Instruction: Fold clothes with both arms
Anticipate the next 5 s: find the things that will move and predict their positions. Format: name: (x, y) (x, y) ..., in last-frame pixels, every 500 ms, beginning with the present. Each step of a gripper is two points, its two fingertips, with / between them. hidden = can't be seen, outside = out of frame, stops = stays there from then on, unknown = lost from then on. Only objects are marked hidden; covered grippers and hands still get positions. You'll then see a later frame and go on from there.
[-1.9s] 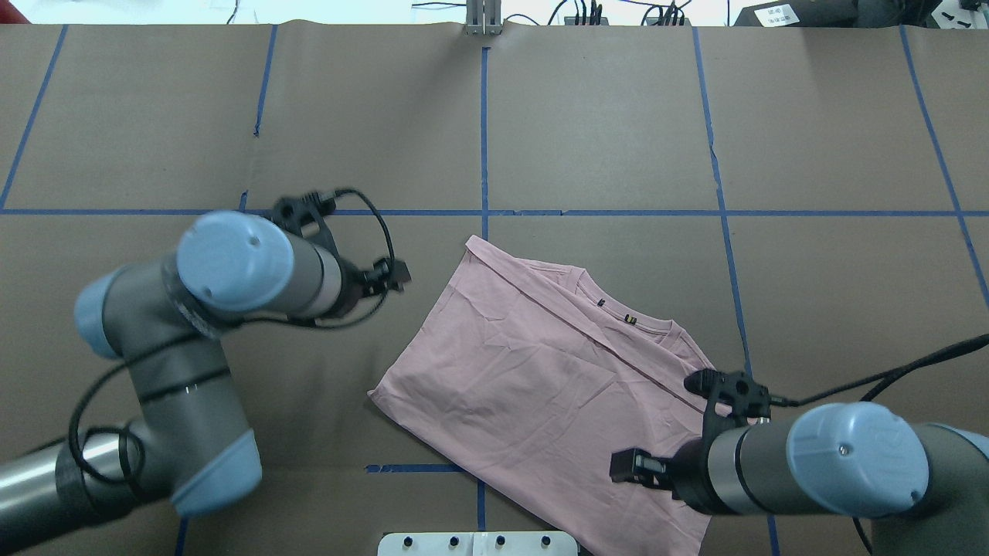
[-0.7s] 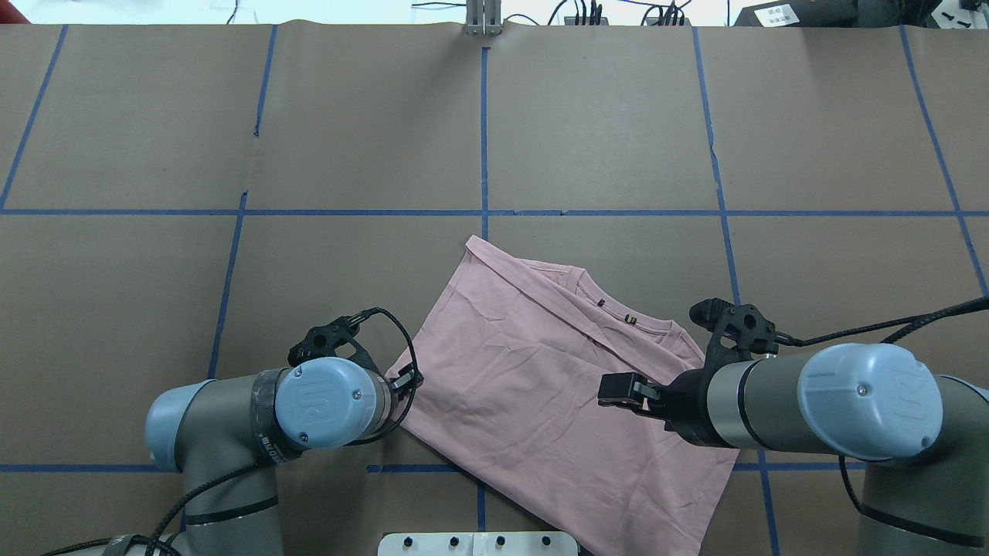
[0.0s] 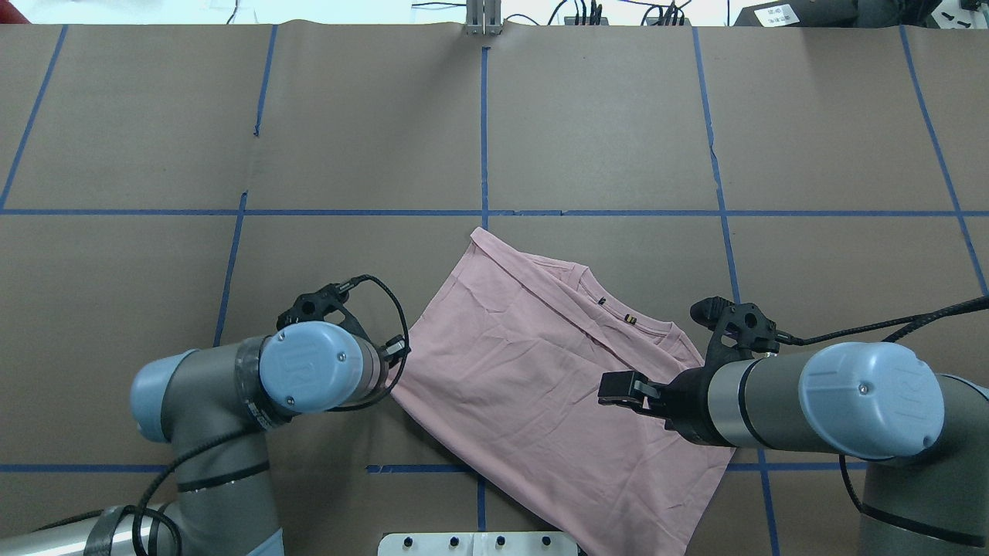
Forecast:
pink T-shirt: (558, 397) (541, 380) (516, 356) (504, 327) (492, 299) (483, 281) stops
robot's left gripper: (379, 370)/(380, 369) (361, 286)/(362, 285) (387, 199)/(388, 199) (409, 158)/(410, 157) (399, 141)/(400, 140) (399, 134)/(411, 126) (369, 186)/(413, 160) (351, 314)/(397, 277) (366, 422)/(409, 379) (370, 441)/(412, 398) (379, 442)/(412, 409)
robot's right gripper: (603, 397)/(663, 420) (603, 393)/(663, 416) (607, 387)/(667, 411) (609, 379)/(668, 403) (610, 377)/(669, 401) (613, 372)/(671, 397) (618, 366)/(676, 389) (622, 366)/(682, 381) stops

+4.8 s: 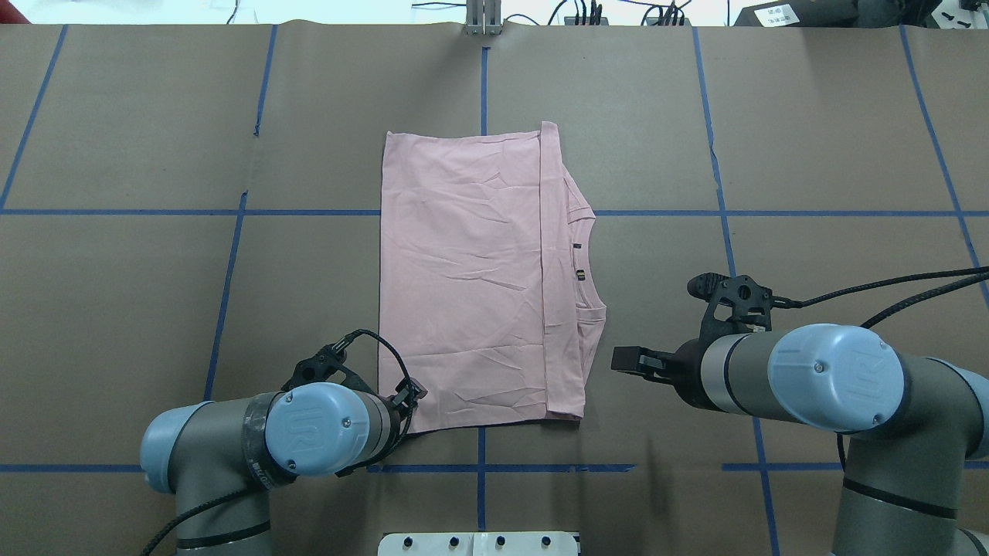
pink T-shirt: (482, 281) (482, 281) (482, 282) (482, 286) (482, 286) (482, 286) (482, 286) (482, 287) (482, 290) (482, 310) (480, 296)
robot's left gripper: (373, 443)/(413, 403) (385, 438)/(409, 413) (399, 428)/(401, 427) (403, 428)/(404, 427) (405, 428)/(406, 427) (404, 429)/(405, 428) (401, 429)/(403, 428) (402, 429)/(404, 428) (402, 429)/(403, 428) (394, 458)/(396, 457) (395, 428)/(396, 427)
robot's right gripper: (621, 364)/(682, 379) (620, 363)/(681, 378) (620, 365)/(681, 380) (579, 362)/(634, 388) (552, 367)/(602, 399) (550, 372)/(598, 402) (555, 379)/(582, 396) (563, 385)/(565, 387) (563, 381)/(565, 383) (570, 407)/(573, 408) (564, 379)/(567, 381)

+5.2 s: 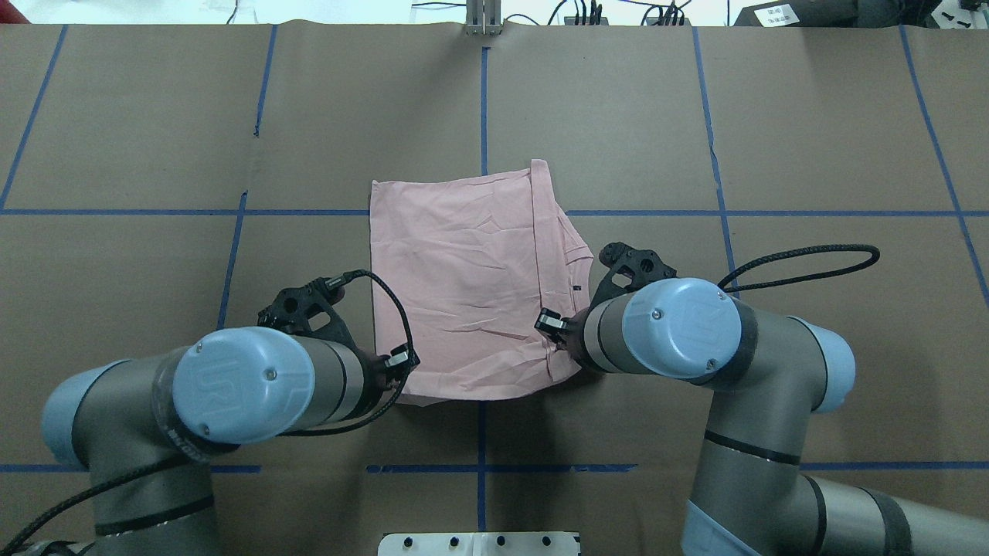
pink T-shirt: (479, 286) (480, 266) (482, 245) (482, 236) stops
robot's left gripper: (393, 385)/(394, 384) (394, 304)/(395, 304) (382, 190)/(393, 182) (312, 123)/(354, 97) (271, 114)/(320, 90) (97, 119)/(152, 115) outside outside outside outside outside
robot's right gripper: (561, 347)/(564, 348) (546, 277)/(549, 278) (534, 179)/(538, 182) (548, 120)/(577, 138) (625, 64)/(676, 85) (840, 95)/(901, 91) outside outside outside outside outside

